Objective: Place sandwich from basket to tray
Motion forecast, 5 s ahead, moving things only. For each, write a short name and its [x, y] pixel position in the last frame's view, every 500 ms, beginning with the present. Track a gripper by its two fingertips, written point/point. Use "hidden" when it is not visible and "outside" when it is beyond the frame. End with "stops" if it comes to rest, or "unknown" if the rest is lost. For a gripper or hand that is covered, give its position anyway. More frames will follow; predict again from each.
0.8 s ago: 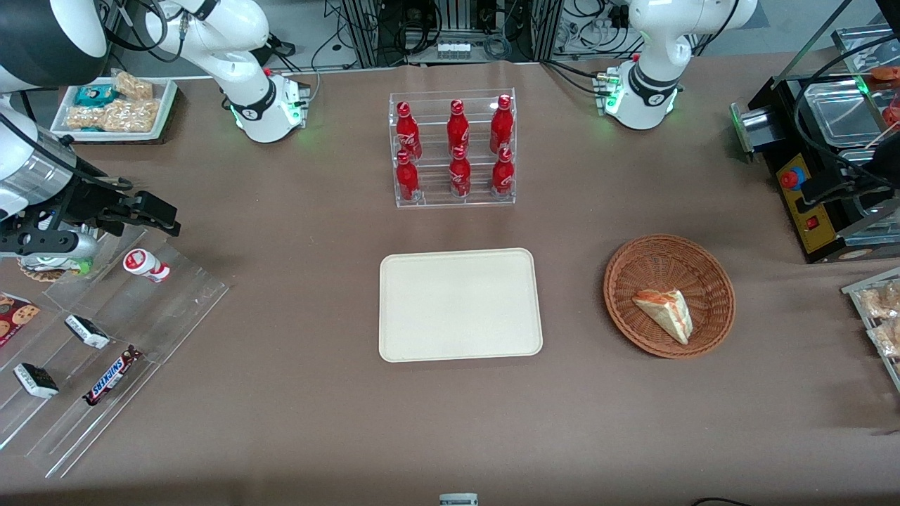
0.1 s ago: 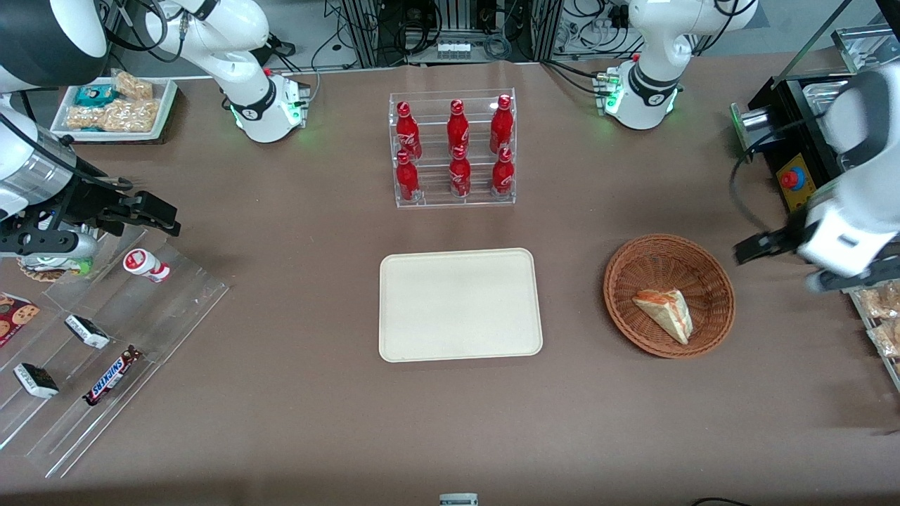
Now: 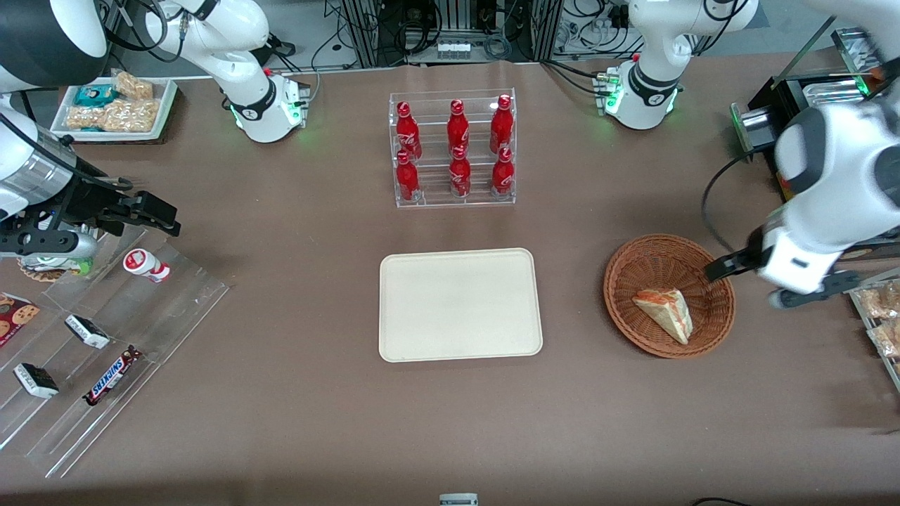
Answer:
triangular sandwich: [665, 312] [665, 312] [665, 312] [665, 312] [665, 310] [580, 302] [483, 296] [467, 301] stops
gripper: [709, 278]/[752, 263] [677, 301]/[709, 279] [672, 311]/[701, 288] [659, 316]/[684, 296] [668, 316]/[678, 309] [578, 270]/[585, 268] [470, 279]/[476, 278] [458, 289]/[476, 289] [503, 303]/[547, 291] [677, 256]/[724, 239] [756, 209]/[808, 202]

